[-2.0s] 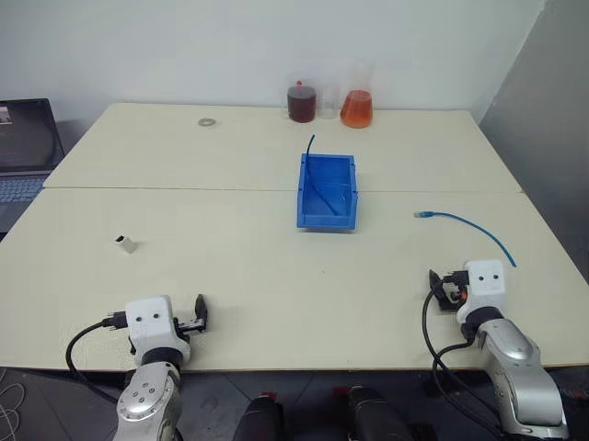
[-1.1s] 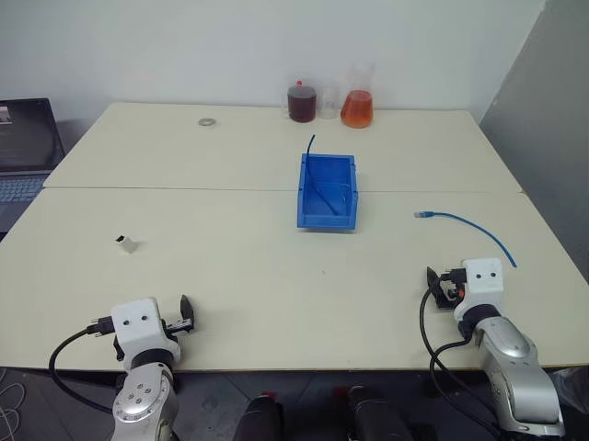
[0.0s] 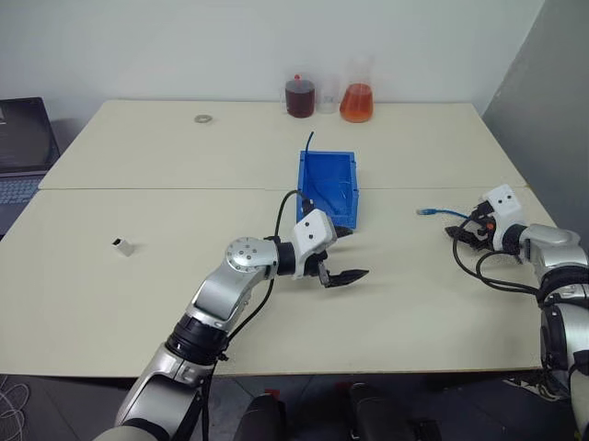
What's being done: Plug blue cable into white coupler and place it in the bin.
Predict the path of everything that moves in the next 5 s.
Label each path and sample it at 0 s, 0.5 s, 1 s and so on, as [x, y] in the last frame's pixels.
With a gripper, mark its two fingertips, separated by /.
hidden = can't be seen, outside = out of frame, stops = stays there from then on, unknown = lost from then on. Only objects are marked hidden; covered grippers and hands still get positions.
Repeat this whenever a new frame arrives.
blue cable with clear plug: [472, 220] [478, 222] [470, 225] [464, 240] [386, 258] [304, 270] [303, 270] [302, 271] [301, 271] [302, 272] [318, 260]
left gripper: [353, 232]/[369, 271] [352, 240]/[368, 279] [352, 238]/[368, 277] [318, 233]/[334, 271] [253, 271]/[283, 297] [207, 326]/[248, 338] [206, 306]/[245, 320] [227, 259]/[249, 291] [233, 275]/[244, 307] [237, 282]/[243, 296] [257, 273]/[260, 280]
right gripper: [445, 229]/[477, 208] [460, 229]/[484, 219] [472, 231]/[477, 227] [464, 243]/[468, 239] [390, 259]/[392, 256] [311, 273]/[313, 266] [320, 283]/[326, 261] [346, 285]/[354, 255] [353, 283]/[365, 257] stops

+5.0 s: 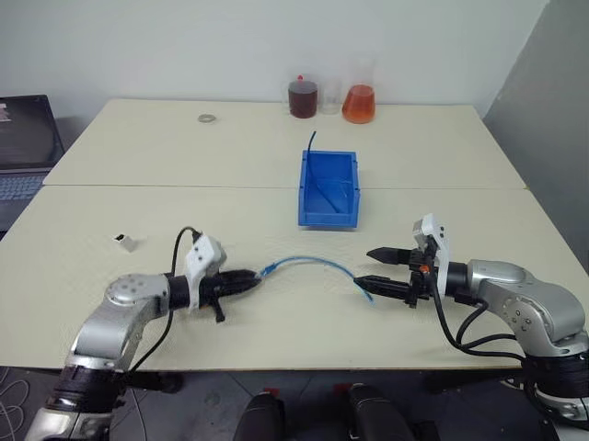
blue cable with clear plug: [318, 260] [385, 209] [411, 201] [412, 202] [413, 203] [411, 197] [407, 193] stops
left gripper: [257, 273]/[260, 280] [305, 247]/[308, 252] [325, 243]/[328, 247] [327, 245]/[330, 248] [329, 247]/[331, 251] [246, 248]/[275, 250] [156, 255]/[209, 251] [113, 264]/[156, 243] [112, 257]/[147, 233] [122, 250]/[133, 241] [134, 243]/[147, 239]
right gripper: [353, 280]/[366, 254] [345, 250]/[354, 240] [337, 232]/[339, 228] [334, 232]/[337, 229] [335, 234]/[338, 231] [336, 231]/[338, 227] stops

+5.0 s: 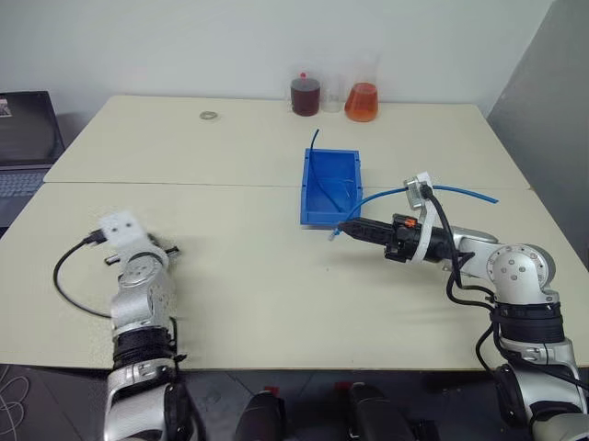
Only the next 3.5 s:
blue cable with clear plug: [408, 189] [393, 201] [379, 213] [368, 221] [359, 226] [354, 202] [349, 179] [345, 157]
white coupler: hidden hidden hidden [314, 279] [310, 280] [312, 253] [314, 225] [311, 203]
left gripper: [134, 243]/[147, 239] [203, 255]/[213, 258] [271, 267]/[279, 277] [311, 274]/[318, 289] [306, 275]/[314, 289] [291, 254]/[308, 270] [276, 234]/[303, 251] [263, 218]/[298, 236]
right gripper: [337, 227]/[339, 223] [328, 243]/[330, 238] [319, 259]/[321, 253] [313, 270]/[315, 262] [307, 273]/[310, 265] [311, 237]/[314, 231] [315, 202]/[317, 197] [317, 169]/[318, 165]

